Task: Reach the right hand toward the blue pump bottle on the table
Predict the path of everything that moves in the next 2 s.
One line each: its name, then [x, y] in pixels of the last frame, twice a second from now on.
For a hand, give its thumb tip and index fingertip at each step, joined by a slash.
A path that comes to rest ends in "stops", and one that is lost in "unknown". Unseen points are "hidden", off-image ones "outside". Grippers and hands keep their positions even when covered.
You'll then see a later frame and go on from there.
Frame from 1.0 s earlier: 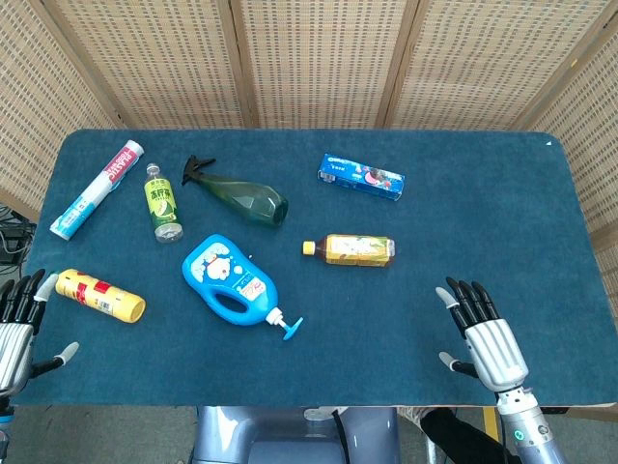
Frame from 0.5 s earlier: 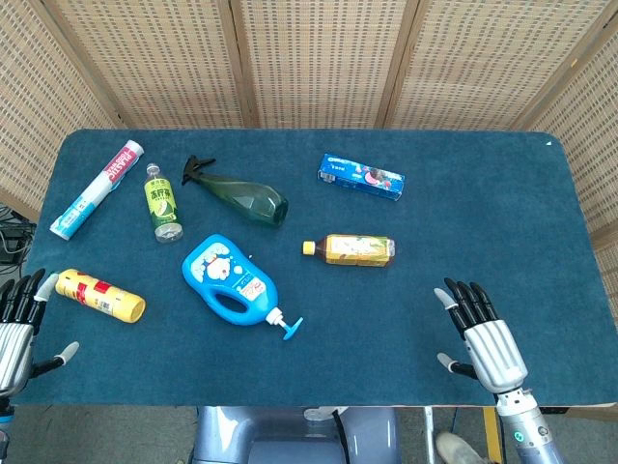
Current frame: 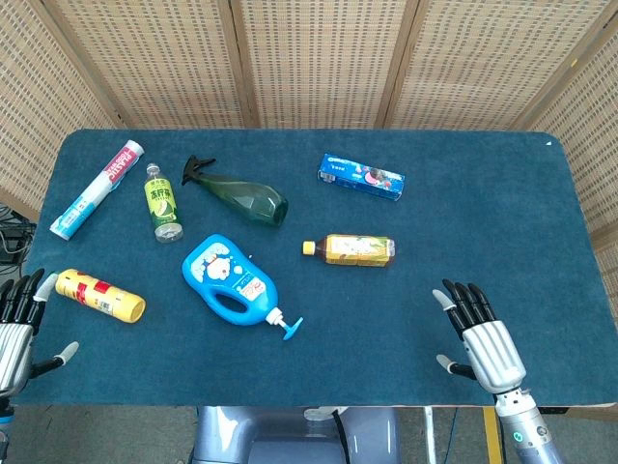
right robot hand: [438, 357]/[435, 291] [432, 348]/[429, 283] [379, 320]/[363, 270] [320, 323]/[297, 283] [288, 339]/[265, 302]

